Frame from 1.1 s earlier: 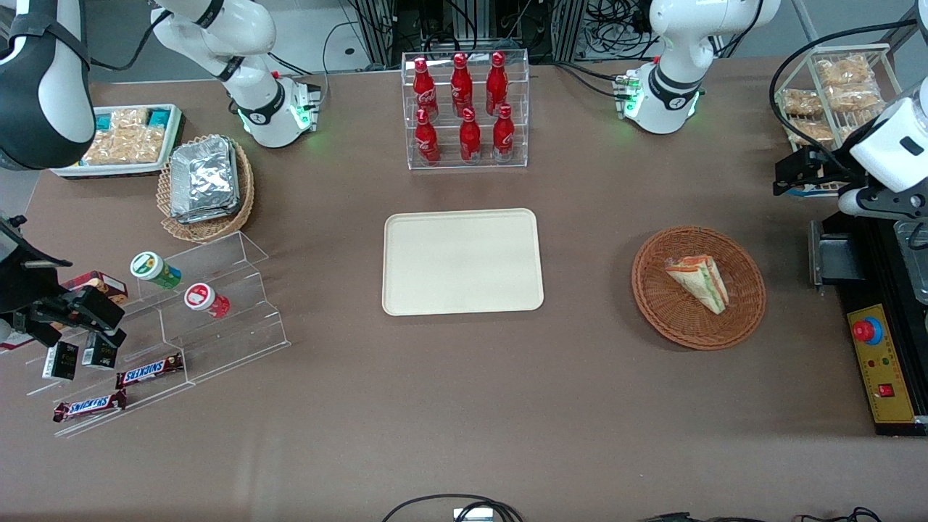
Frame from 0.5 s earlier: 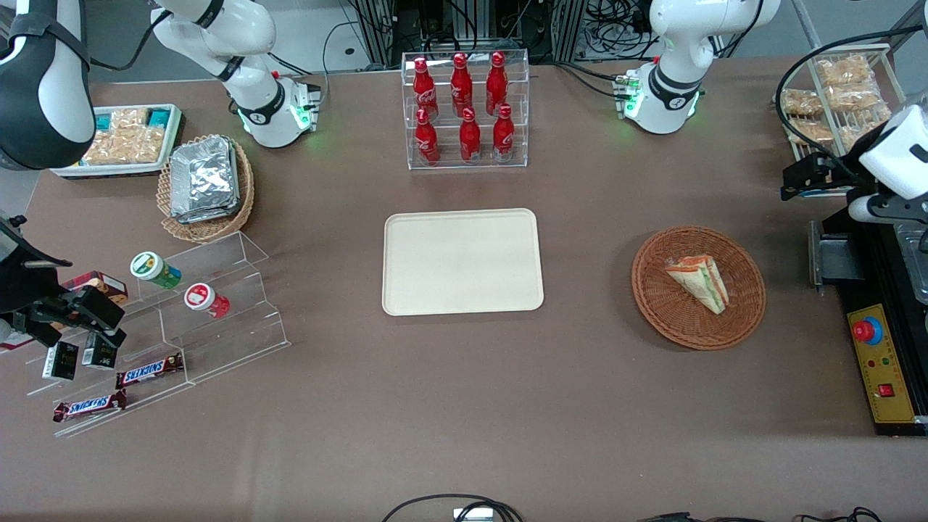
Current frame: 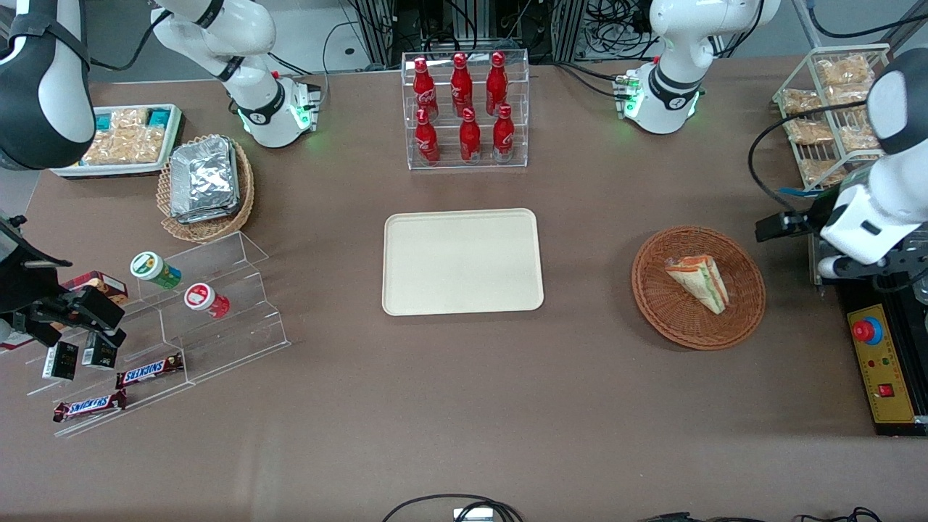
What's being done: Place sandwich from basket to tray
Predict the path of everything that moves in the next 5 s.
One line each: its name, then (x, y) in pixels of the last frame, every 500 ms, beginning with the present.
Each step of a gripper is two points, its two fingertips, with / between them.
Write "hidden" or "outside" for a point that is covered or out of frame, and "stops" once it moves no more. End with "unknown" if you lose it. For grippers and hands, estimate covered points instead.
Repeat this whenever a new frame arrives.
wrapped triangular sandwich: (700, 281) (700, 281) (700, 281) (700, 281) (700, 281) (700, 281) (705, 283) (680, 279) (655, 275) (613, 273) (566, 271)
gripper: (760, 237)/(811, 231) (726, 262)/(769, 248) (710, 271)/(746, 252) (702, 278)/(732, 254) (687, 284)/(713, 259) (684, 283)/(707, 262) (695, 278)/(705, 269) (716, 269)/(722, 263) (658, 263)/(666, 258) (586, 252)/(595, 249) (556, 254)/(563, 253)

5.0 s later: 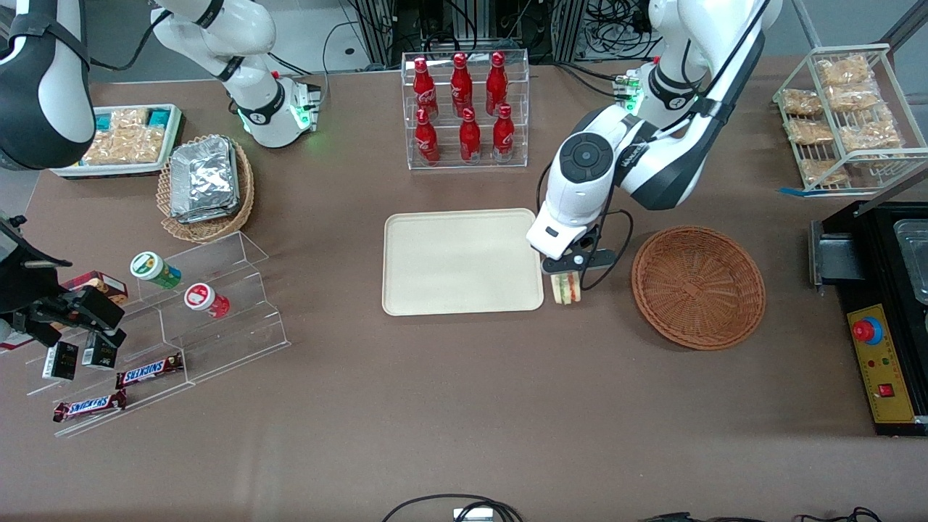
wrapped triangular sandwich: (566, 271) (537, 272) (517, 263) (503, 257) (499, 255) hidden (499, 255) stops
gripper: (556, 254)/(563, 253) (532, 253)/(539, 254) (511, 250)/(517, 250) (497, 242)/(505, 243) (482, 249)/(517, 247) (493, 279)/(533, 268) (553, 308)/(593, 287) (628, 298)/(671, 272) (693, 276)/(743, 256) (770, 235)/(825, 224) (785, 192)/(846, 195)

